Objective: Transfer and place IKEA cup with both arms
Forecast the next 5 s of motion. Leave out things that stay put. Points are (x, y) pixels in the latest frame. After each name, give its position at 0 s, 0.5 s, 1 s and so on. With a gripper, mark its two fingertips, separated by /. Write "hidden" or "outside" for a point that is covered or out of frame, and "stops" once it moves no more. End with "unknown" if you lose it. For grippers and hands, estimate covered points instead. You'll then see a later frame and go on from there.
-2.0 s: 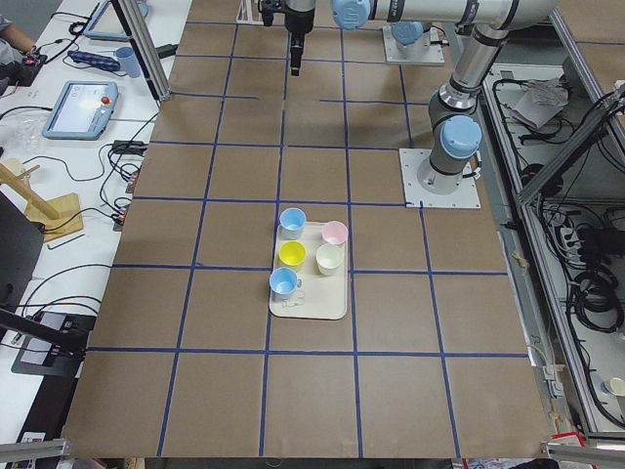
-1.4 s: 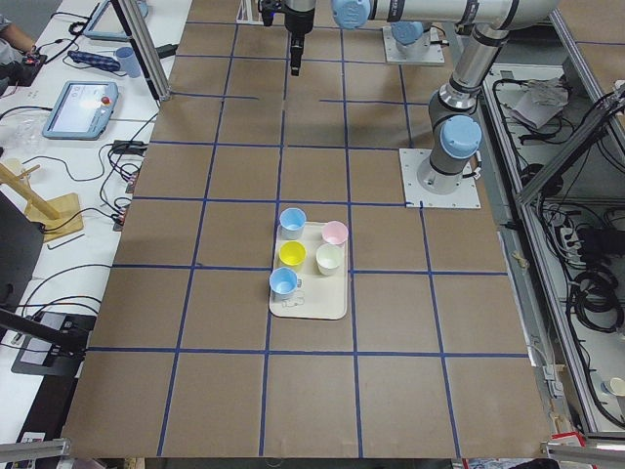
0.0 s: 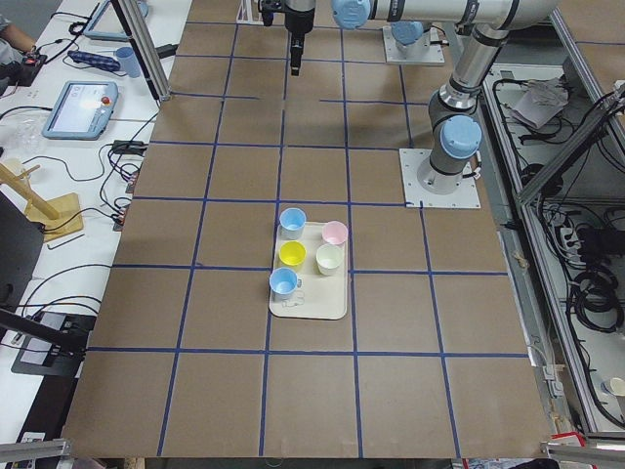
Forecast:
robot's left gripper: (295, 76)/(297, 56) (295, 76)/(297, 56) (295, 75)/(297, 55) (296, 73)/(296, 50) (295, 69)/(292, 40) (295, 62)/(292, 30) (296, 44)/(292, 12) (292, 28)/outside (283, 18)/outside (279, 16)/outside (280, 13)/outside
robot's right gripper: outside outside outside outside outside outside outside outside/(280, 2) outside/(282, 11) outside/(286, 17) outside/(287, 18)

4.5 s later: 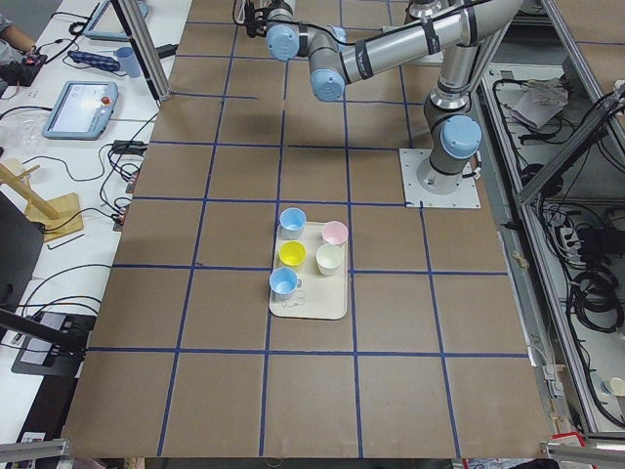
grey plastic cup: hidden hidden hidden hidden hidden hidden hidden (287, 61) (292, 95) (299, 141) (310, 185)
robot's left gripper: (279, 17)/outside (280, 14)/outside (279, 3)/outside outside outside outside (277, 17)/(277, 15) (283, 41)/(283, 39) (298, 85)/(298, 83) (305, 130)/(306, 129) (320, 178)/(322, 177)
robot's right gripper: outside/(286, 16) outside/(287, 18) outside/(287, 18) outside/(287, 17) outside/(285, 18) outside/(284, 14) outside/(288, 5) outside outside outside outside

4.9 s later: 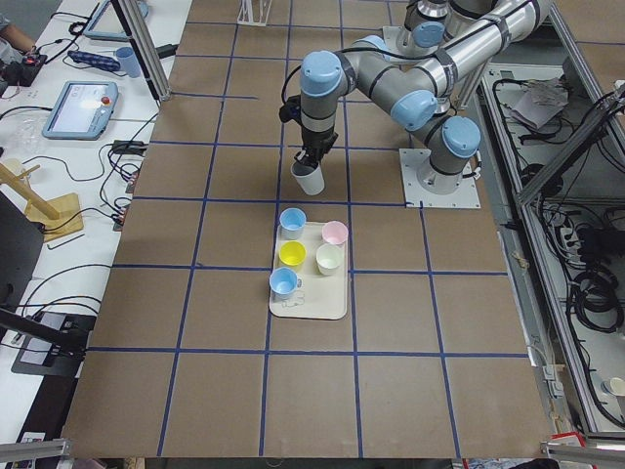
grey plastic cup: (309, 177) (316, 212) (324, 246) (329, 275) (326, 282) (323, 289) stops
robot's left gripper: (316, 169)/(317, 168) (332, 211)/(333, 210) (338, 249)/(339, 248) (334, 267)/(335, 266) (327, 276)/(328, 275) (326, 280)/(328, 279) (318, 285)/(339, 269) (317, 265)/(343, 246) (310, 217)/(334, 195) (309, 161)/(329, 136) (311, 115)/(327, 90)

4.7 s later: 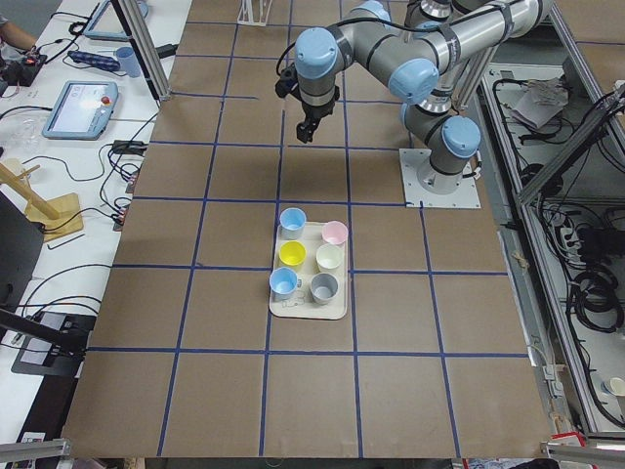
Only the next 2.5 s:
robot's left gripper: (310, 138)/(328, 113) (310, 98)/(324, 74) (303, 80)/(314, 57) (303, 74)/(304, 51) (306, 74)/(303, 52) (312, 70)/(308, 49)

